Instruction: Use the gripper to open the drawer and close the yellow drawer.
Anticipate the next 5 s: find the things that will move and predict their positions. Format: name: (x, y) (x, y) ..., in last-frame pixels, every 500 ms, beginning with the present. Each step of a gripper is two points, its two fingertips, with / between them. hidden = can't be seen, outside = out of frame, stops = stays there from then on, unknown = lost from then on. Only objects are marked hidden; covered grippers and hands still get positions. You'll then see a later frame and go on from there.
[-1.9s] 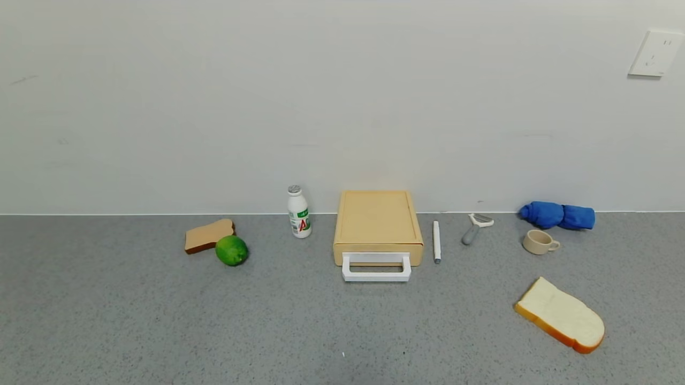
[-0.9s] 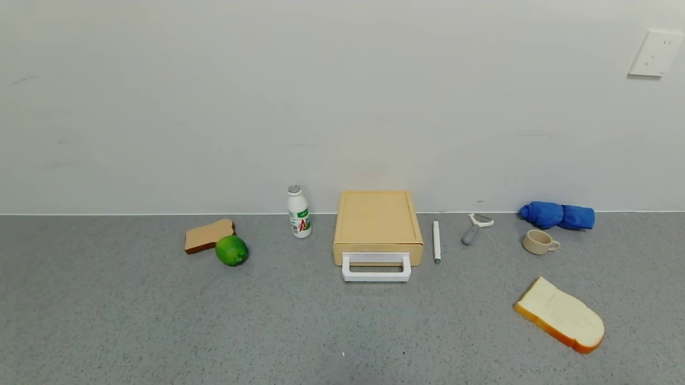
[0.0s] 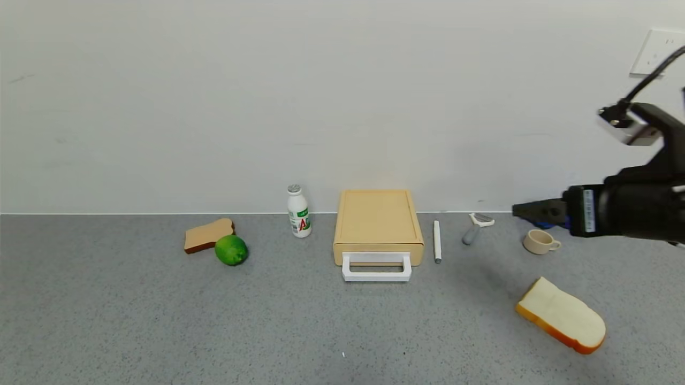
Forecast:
yellow drawer with white handle: (378, 234) (378, 234) (378, 234) (378, 234) (378, 234) (378, 234) (378, 235) (379, 245) (379, 254) (380, 266) (382, 285)
robot's right gripper: (517, 212)/(575, 209) (431, 223)/(482, 219) (398, 252)/(445, 248) (389, 260)/(434, 259) (392, 263)/(436, 264) (393, 264)/(436, 266) (394, 271)/(436, 272) (399, 283)/(444, 283) (402, 296)/(448, 295) (405, 318)/(455, 316) (411, 337)/(462, 333)

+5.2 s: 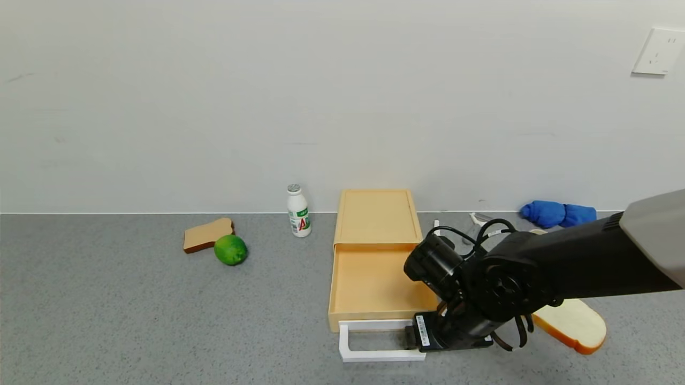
robot's right gripper: (411, 346)/(463, 341) (409, 341)/(463, 336) (436, 291)/(491, 285) (499, 224)/(541, 229) (514, 214)/(556, 222) (507, 228)/(552, 233) (446, 265)/(503, 263) (376, 311)/(434, 299) (350, 344)/(408, 333) (342, 342)/(399, 336) (342, 337)/(397, 333)

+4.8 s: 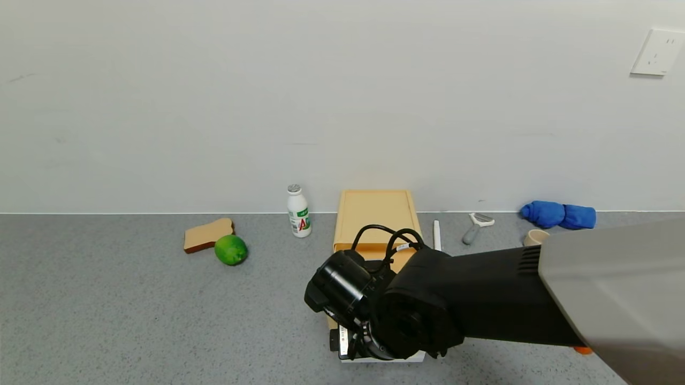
yellow drawer with white handle: (382, 294) (382, 294) (380, 289) (380, 273) (379, 258) (378, 241) (378, 233) stops
robot's right gripper: (344, 341)/(399, 335) (340, 333)/(394, 330) (339, 321)/(392, 319) (339, 304)/(389, 304) (339, 287)/(386, 288) (342, 267)/(386, 267) (345, 259)/(387, 259) (345, 258)/(387, 257) (345, 252)/(389, 251) (371, 222)/(422, 217) (474, 227)/(526, 216)

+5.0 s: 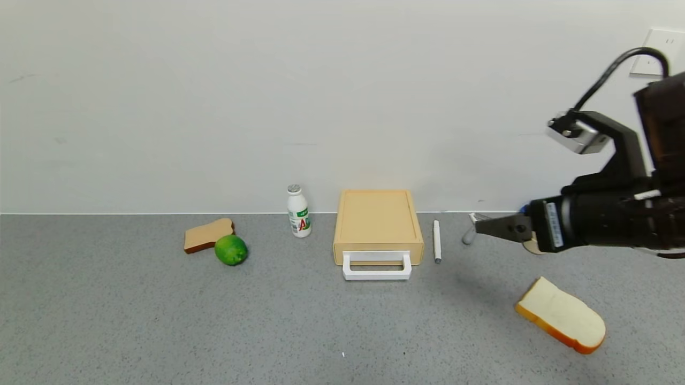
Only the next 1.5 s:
robot's right gripper: (474, 227)/(526, 216) (624, 263)/outside outside outside

